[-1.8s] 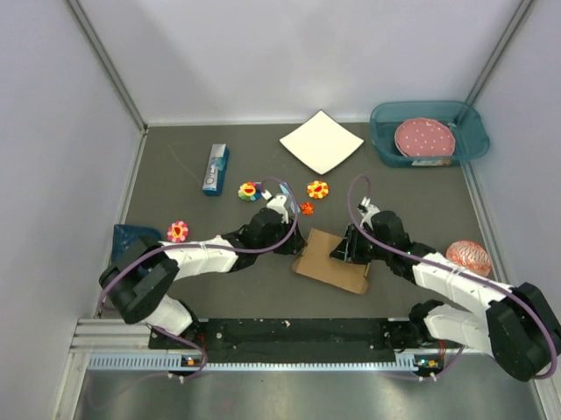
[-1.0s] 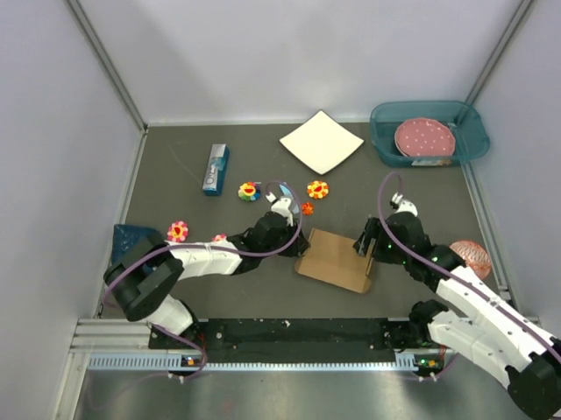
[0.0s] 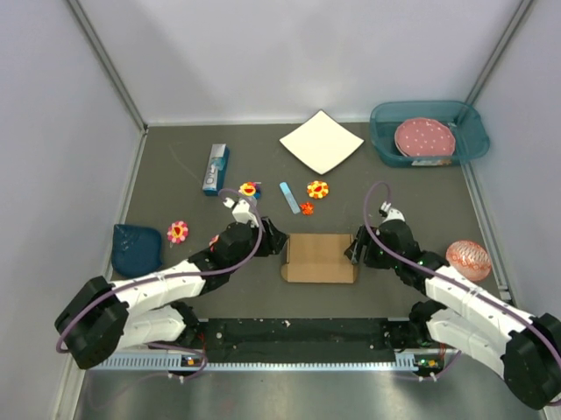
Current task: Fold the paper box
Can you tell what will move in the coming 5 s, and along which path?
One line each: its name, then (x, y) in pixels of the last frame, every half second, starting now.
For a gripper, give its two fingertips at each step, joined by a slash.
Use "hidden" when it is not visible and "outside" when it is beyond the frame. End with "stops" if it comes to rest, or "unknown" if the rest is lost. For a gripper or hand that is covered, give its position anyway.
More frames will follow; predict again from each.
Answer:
robot's left gripper: (273, 236)/(287, 236) (284, 245)/(289, 245) (286, 246)/(290, 246) (278, 250)/(288, 250) (287, 252)/(290, 252) (281, 257)/(289, 257) (271, 256)/(281, 256) (261, 255)/(267, 254) (271, 260)/(275, 260) (276, 260)/(279, 259) (279, 261)/(282, 261)
robot's right gripper: (346, 253)/(364, 256) (345, 248)/(354, 250) (346, 249)/(350, 250) (346, 254)/(356, 256) (345, 255)/(350, 256) (343, 258)/(354, 260) (346, 260)/(360, 263) (359, 254)/(360, 254) (358, 264)/(358, 264) (352, 267)/(352, 267) (351, 267)/(351, 267)

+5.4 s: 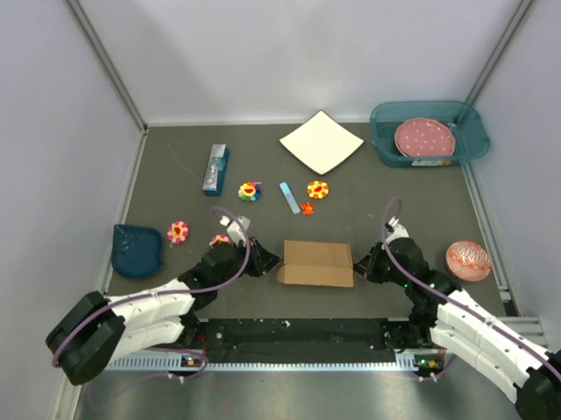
robot's left gripper: (280, 258)/(282, 258) (277, 261)/(279, 261) (275, 259)/(277, 259) (271, 251)/(275, 251) (252, 246)/(259, 246) (244, 237)/(255, 237) (257, 236)/(267, 238) (263, 236)/(272, 239) (271, 240)/(278, 243) (274, 243)/(280, 246) (275, 245)/(281, 248)
robot's right gripper: (352, 267)/(352, 267) (351, 263)/(351, 263) (350, 263)/(350, 263) (354, 263)/(355, 263) (361, 250)/(371, 251) (350, 259)/(361, 257) (352, 255)/(361, 254) (351, 253)/(359, 252) (351, 253)/(353, 253) (349, 254)/(349, 254) (347, 254)/(350, 254)

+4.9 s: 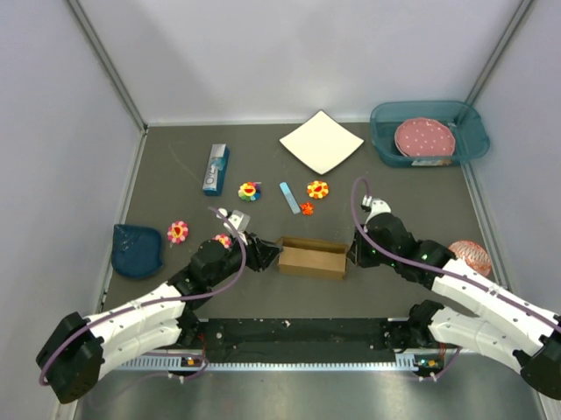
robot's left gripper: (275, 245)/(281, 248) (270, 246)/(276, 248) (280, 251)/(282, 252) (298, 268)/(300, 269) (298, 263)/(300, 264) (297, 258)/(301, 260) (309, 255)/(313, 257) (310, 255)/(314, 257) (294, 265)/(294, 265) (297, 284)/(297, 284) (319, 272)/(319, 272)
robot's right gripper: (347, 254)/(349, 254) (347, 255)/(349, 255) (348, 255)/(350, 255) (348, 255)/(349, 255) (348, 256)/(348, 256) (348, 255)/(348, 255) (348, 255)/(348, 255) (344, 252)/(354, 251) (352, 201)/(352, 201) (328, 212)/(328, 212) (322, 238)/(322, 238)

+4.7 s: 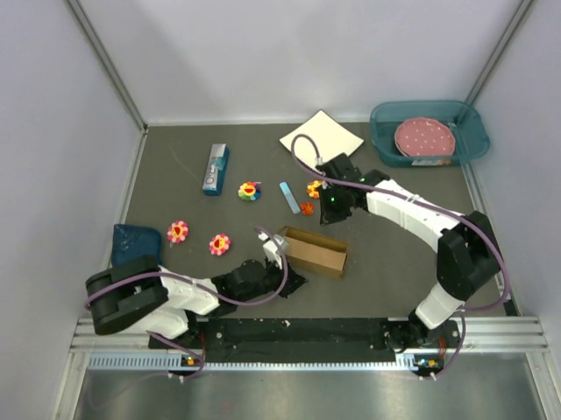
robot's left gripper: (308, 279)/(308, 279) (322, 271)/(322, 271) (322, 273)/(322, 273) (320, 268)/(320, 268) (298, 256)/(299, 256) (256, 237)/(272, 241) (249, 221)/(267, 225) (240, 202)/(251, 202) (252, 234)/(258, 233) (262, 241)/(268, 240) (260, 239)/(266, 237)
robot's right gripper: (321, 224)/(321, 224) (319, 244)/(319, 244) (315, 249)/(315, 249) (319, 247)/(319, 247) (332, 216)/(334, 215) (347, 219)/(357, 218) (348, 257)/(359, 255) (362, 275)/(362, 275) (350, 281)/(350, 281) (342, 281)/(342, 281) (338, 280)/(338, 280)

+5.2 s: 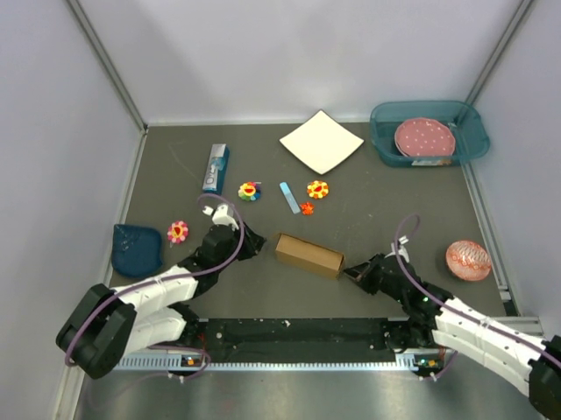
robot's left gripper: (259, 241)/(264, 239) (258, 245)/(264, 243) (261, 244)/(266, 242) (259, 245)/(264, 243) (259, 245)/(264, 243) (263, 248)/(269, 246) (269, 250)/(273, 248) (264, 253)/(269, 252) (260, 256)/(265, 255) (238, 246)/(242, 245) (274, 255)/(276, 255)
robot's right gripper: (344, 271)/(344, 271) (350, 272)/(350, 272) (338, 280)/(338, 280) (337, 281)/(337, 281) (346, 274)/(346, 274) (344, 269)/(344, 269) (345, 262)/(345, 262) (337, 252)/(337, 252) (336, 247)/(336, 247) (358, 233)/(359, 234) (354, 230)/(361, 230)

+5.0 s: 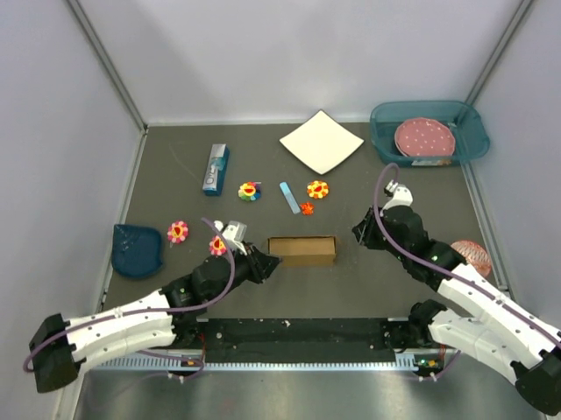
brown cardboard box: (302, 251) (302, 251) (302, 251) (301, 252) (301, 252) (301, 252) (301, 251) (301, 250) (300, 247) (297, 245) (294, 243)
robot's left gripper: (279, 257)/(281, 258) (286, 249)/(289, 250) (285, 245)/(288, 246) (285, 247)/(288, 248) (290, 254)/(292, 255) (290, 254)/(293, 255) (292, 255)/(295, 256) stops
robot's right gripper: (354, 229)/(360, 229) (349, 231)/(356, 231) (341, 235)/(348, 234) (339, 238)/(346, 236) (335, 242)/(344, 239) (337, 247)/(347, 244) (337, 246)/(345, 243) (337, 241)/(339, 241) (336, 241)/(337, 240) (330, 239)/(330, 239) (329, 243)/(329, 243)

